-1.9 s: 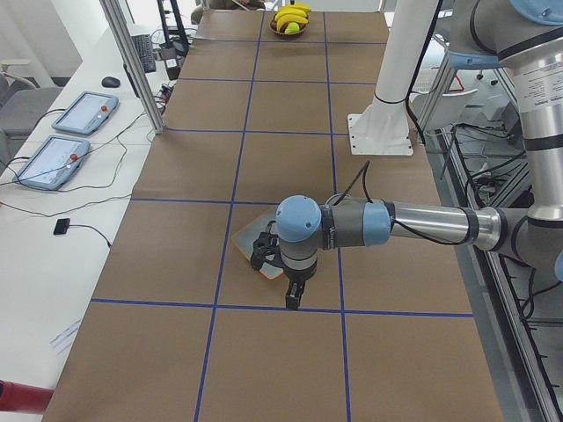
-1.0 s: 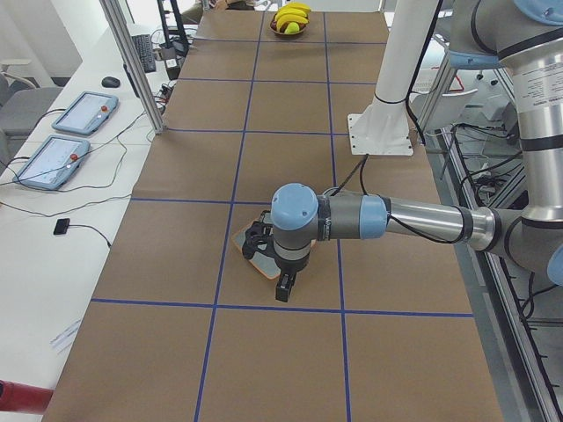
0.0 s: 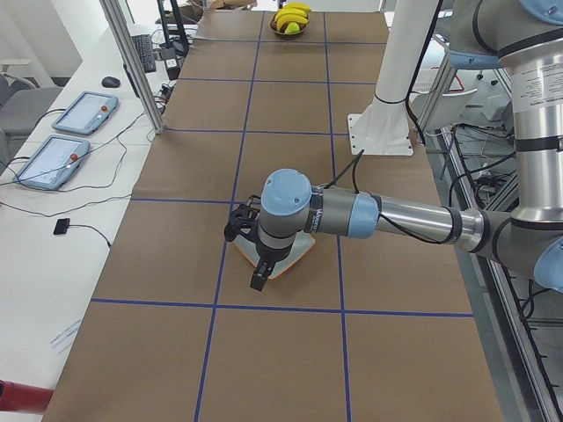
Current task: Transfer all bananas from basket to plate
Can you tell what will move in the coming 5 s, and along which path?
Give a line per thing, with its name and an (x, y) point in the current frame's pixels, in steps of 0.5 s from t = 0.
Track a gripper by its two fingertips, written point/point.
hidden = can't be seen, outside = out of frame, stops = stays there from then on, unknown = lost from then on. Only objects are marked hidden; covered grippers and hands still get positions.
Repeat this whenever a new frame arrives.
yellow banana: (291, 19) (291, 19) (291, 19) (291, 19) (291, 19) (290, 18) (287, 16) (279, 8) (269, 9) (258, 28) (257, 40)
robot's left gripper: (260, 285)/(275, 256) (260, 284)/(275, 255) (259, 283)/(275, 254) (259, 282)/(274, 253) (259, 281)/(274, 253) (258, 281)/(274, 252) (259, 281)/(274, 253) (253, 276)/(271, 248) (246, 261)/(266, 235) (241, 229)/(256, 201) (236, 176)/(246, 148)
robot's right gripper: (280, 7)/(274, 0) (280, 17)/(274, 12) (283, 20)/(277, 15) (285, 21)/(280, 15) (285, 23)/(281, 18) (286, 24)/(283, 21) (282, 21)/(279, 19) (271, 10)/(269, 7) (259, 8)/(258, 5) (247, 28)/(248, 25) (247, 49)/(248, 47)

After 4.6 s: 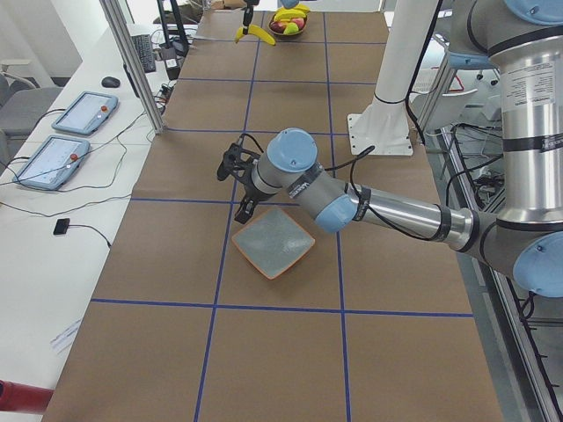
yellow banana: (255, 33) (257, 43) (259, 52) (264, 58) (269, 62) (274, 67) (274, 67) (275, 74) (274, 95) (271, 141) (269, 187)
robot's left gripper: (239, 215)/(252, 187) (237, 159)/(246, 131) (256, 108)/(264, 83) (278, 89)/(286, 66) (290, 84)/(298, 61) (294, 81)/(302, 60) (296, 79)/(302, 62) (298, 76)/(302, 67) (295, 98)/(298, 89) (283, 147)/(286, 138) (286, 199)/(289, 190)
robot's right gripper: (246, 35)/(247, 33) (248, 53)/(250, 52) (254, 58)/(256, 58) (260, 63)/(262, 63) (267, 69)/(267, 69) (270, 70)/(270, 71) (271, 70)/(271, 70) (270, 67)/(271, 68) (263, 59)/(263, 59) (256, 53)/(256, 50) (258, 39)/(256, 33)

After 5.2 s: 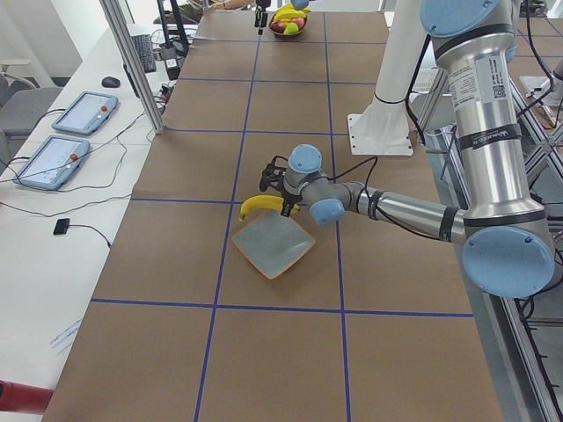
yellow banana: (267, 204) (267, 217) (268, 228) (270, 235) (271, 241) stops
greenish-yellow banana: (290, 13) (290, 13) (290, 13) (290, 13) (290, 13) (290, 13) (289, 13) (286, 12) (283, 12) (274, 13) (265, 18)
robot's left gripper: (285, 213)/(288, 204) (285, 232)/(289, 223) (283, 230)/(291, 215) (276, 216)/(287, 193) (276, 213)/(286, 190) (275, 211)/(286, 188) (273, 207)/(284, 184) (272, 206)/(284, 183) (273, 207)/(284, 184) (270, 199)/(280, 175) (267, 166)/(275, 143)
robot's right gripper: (261, 35)/(257, 28) (266, 23)/(260, 15) (270, 14)/(263, 6) (274, 11)/(267, 3) (278, 11)/(273, 3) (282, 13)/(278, 7) (282, 15)/(280, 10) (279, 16)/(278, 12) (272, 11)/(271, 8) (262, 7)/(260, 3) (250, 18)/(250, 15)

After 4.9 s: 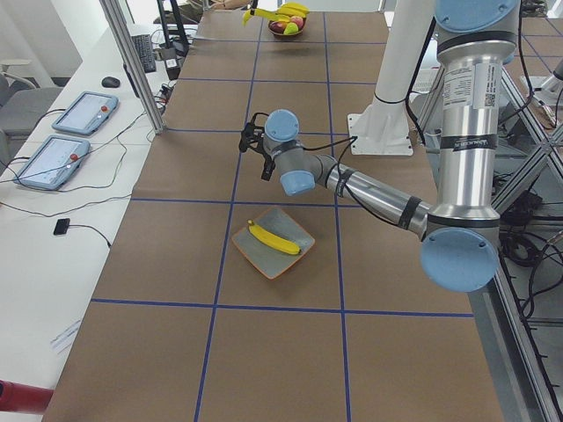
greenish-yellow banana: (266, 15) (263, 35) (261, 55) (262, 67) (267, 73) (272, 78) (274, 76) (274, 109) (274, 141) (273, 172) (273, 198)
robot's left gripper: (267, 173)/(275, 150) (272, 133)/(278, 110) (283, 105)/(287, 82) (293, 90)/(296, 66) (294, 89)/(298, 66) (294, 87)/(297, 66) (294, 80)/(296, 70) (292, 90)/(294, 80) (288, 137)/(290, 127) (291, 185)/(295, 177) (290, 218)/(296, 211)
robot's right gripper: (252, 15)/(252, 11) (244, 34)/(244, 32) (248, 55)/(249, 54) (257, 72)/(258, 72) (264, 74)/(265, 74) (270, 75)/(270, 76) (272, 73)/(272, 74) (269, 63)/(269, 66) (258, 57)/(259, 55) (259, 43)/(257, 38) (259, 28)/(255, 21)

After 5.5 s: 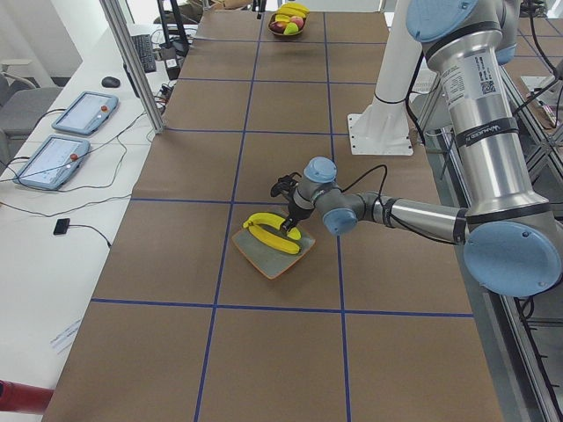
greenish-yellow banana: (272, 222) (276, 231) stops
robot's left gripper: (284, 233)/(292, 226) (280, 225)/(296, 210) (277, 214)/(293, 196) (276, 211)/(292, 193) stops
robot's right gripper: (259, 19)/(254, 11) (261, 10)/(255, 4) (270, 6)/outside outside (294, 4)/outside (298, 7)/(296, 0) stops

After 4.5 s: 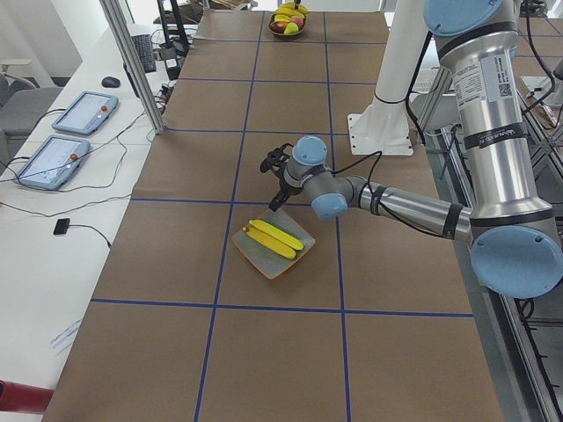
yellow banana: (294, 7) hidden hidden hidden (253, 1) (243, 21) (237, 40) (248, 53) (259, 65) (267, 74) (268, 70)
robot's left gripper: (275, 208)/(291, 190) (275, 208)/(291, 190) (275, 207)/(291, 190) (275, 207)/(291, 190) (268, 187)/(280, 167) (257, 141)/(263, 119) (259, 102)/(263, 78) (259, 87)/(260, 63) (260, 84)/(259, 59) (267, 84)/(266, 59) (270, 81)/(268, 56)
robot's right gripper: (296, 7)/(295, 3) (294, 6)/(293, 3) outside outside outside (243, 21)/(243, 18) (243, 44)/(242, 42) (266, 66)/(262, 65) (285, 79)/(280, 79) (288, 78)/(282, 79) (288, 75)/(282, 77)

